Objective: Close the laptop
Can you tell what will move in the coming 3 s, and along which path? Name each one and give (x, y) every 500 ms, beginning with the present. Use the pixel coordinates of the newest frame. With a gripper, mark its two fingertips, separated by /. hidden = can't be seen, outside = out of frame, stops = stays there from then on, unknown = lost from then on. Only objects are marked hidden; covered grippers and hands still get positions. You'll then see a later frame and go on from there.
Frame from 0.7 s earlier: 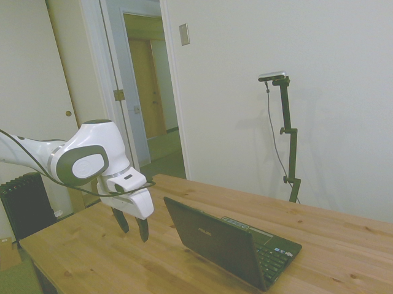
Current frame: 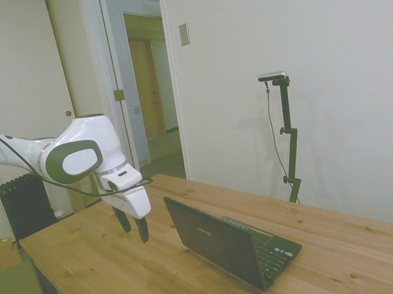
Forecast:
black ASUS laptop: (232, 243) (232, 243) (232, 243) (233, 242) (233, 241) (239, 245) (245, 248)
gripper: (150, 241)/(134, 231) (186, 238)/(169, 226) (182, 230)/(165, 219) (187, 235)/(175, 226) (215, 226)/(209, 222) (250, 221)/(250, 221) (264, 233)/(264, 233)

